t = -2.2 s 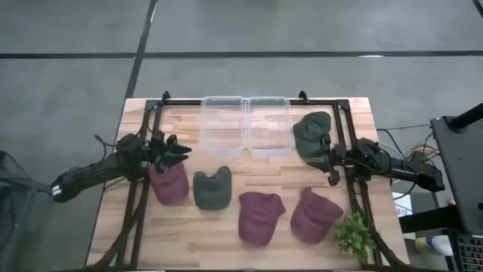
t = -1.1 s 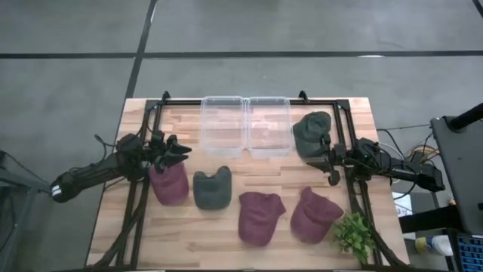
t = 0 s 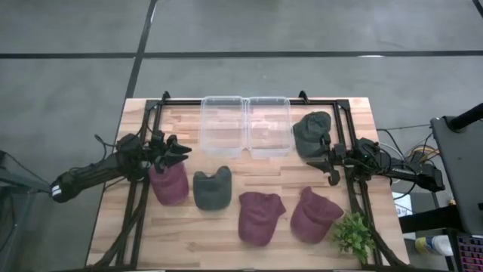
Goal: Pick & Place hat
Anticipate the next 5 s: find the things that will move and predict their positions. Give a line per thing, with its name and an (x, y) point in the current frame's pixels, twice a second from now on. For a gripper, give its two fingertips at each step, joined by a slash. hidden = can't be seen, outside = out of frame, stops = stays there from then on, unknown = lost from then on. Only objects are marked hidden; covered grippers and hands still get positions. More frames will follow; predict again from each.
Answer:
robot's right gripper: (306, 163)/(305, 157) (306, 163)/(305, 157) (321, 156)/(317, 151) (328, 158)/(324, 152) (307, 181)/(302, 176) (304, 189)/(304, 183) (310, 173)/(311, 167) (316, 178)/(316, 172) (317, 177)/(318, 171) (321, 178)/(324, 169) (321, 171)/(325, 158)

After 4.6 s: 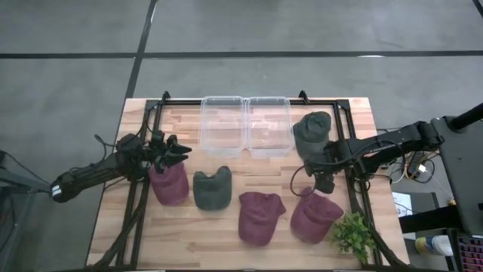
robot's right gripper: (322, 177)/(325, 166) (322, 171)/(326, 159) (319, 170)/(322, 158) (316, 172)/(320, 160) (303, 173)/(308, 162) (299, 177)/(303, 166) (298, 174)/(305, 165) (305, 168)/(313, 158) (310, 165)/(317, 156) (314, 164)/(321, 155) (314, 161)/(321, 153)

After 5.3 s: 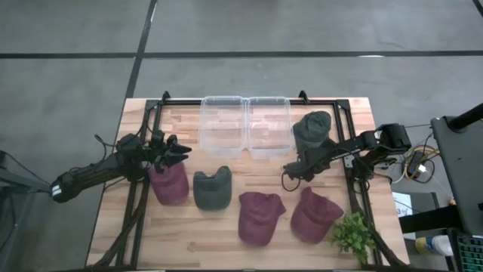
dark green cap: (312, 134) (312, 134) (312, 134) (312, 133) (312, 133) (312, 132) (312, 132) (312, 130) (312, 128) (312, 126) (312, 123)
robot's right gripper: (316, 161)/(324, 153) (317, 165)/(324, 156) (315, 166)/(322, 158) (315, 166)/(322, 157) (314, 166)/(321, 158) (315, 161)/(323, 155) (316, 159)/(323, 153) (319, 161)/(327, 155) (318, 154)/(326, 149) (321, 149)/(328, 145) (323, 145)/(327, 143)

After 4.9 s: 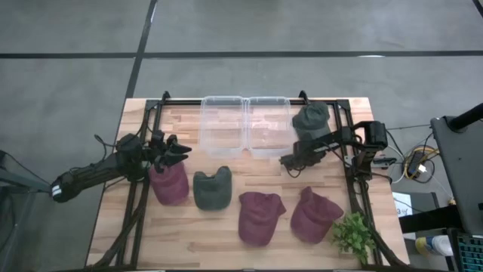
dark green cap: (312, 124) (314, 120) (315, 133) (312, 133) (309, 134) (309, 134) stops
robot's right gripper: (323, 145)/(327, 143) (322, 144)/(322, 144) (326, 152)/(326, 152) (328, 148)/(328, 148) (328, 131)/(328, 131) (328, 138)/(328, 138) (325, 148)/(328, 146) (328, 140)/(339, 136) (322, 129)/(334, 127) (314, 133)/(325, 131) (311, 140)/(322, 138)

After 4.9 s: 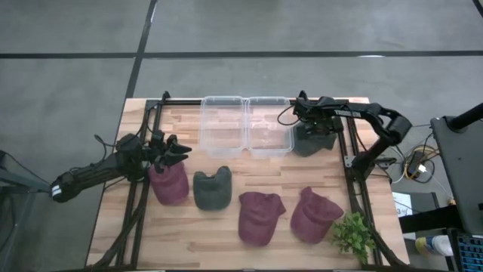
dark green cap: (312, 137) (311, 137) (314, 134) (322, 118) (330, 103) (311, 88) (278, 101) (266, 110) (271, 109) (277, 110) (280, 116)
robot's right gripper: (312, 139)/(323, 136) (312, 142)/(320, 140) (318, 134)/(318, 134) (333, 124)/(333, 124) (341, 104)/(341, 104) (322, 81)/(322, 81) (287, 92)/(287, 92) (277, 102)/(277, 102) (279, 102)/(279, 102) (285, 104)/(285, 104) (280, 111)/(280, 111)

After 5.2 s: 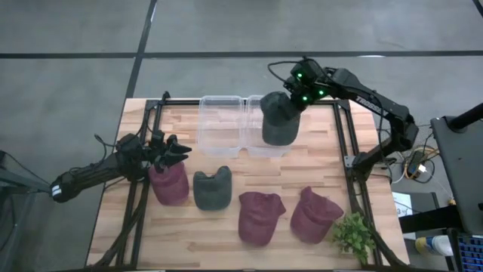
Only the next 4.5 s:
dark green cap: (280, 119) (275, 116) (273, 119) (273, 119) (277, 119) (275, 121) (272, 125) stops
robot's left gripper: (191, 150)/(188, 156) (191, 150)/(188, 156) (191, 150)/(188, 156) (191, 150)/(188, 156) (191, 150)/(188, 156) (191, 150)/(188, 156) (191, 150)/(188, 156) (191, 150)/(188, 156) (191, 150)/(188, 156) (179, 143)/(173, 150)
robot's right gripper: (280, 113)/(280, 113) (277, 108)/(277, 108) (275, 111)/(275, 111) (275, 112)/(275, 112) (276, 113)/(276, 113) (274, 115)/(274, 115) (271, 119)/(272, 118) (272, 118)/(274, 115) (285, 127)/(285, 124) (311, 124)/(311, 120)

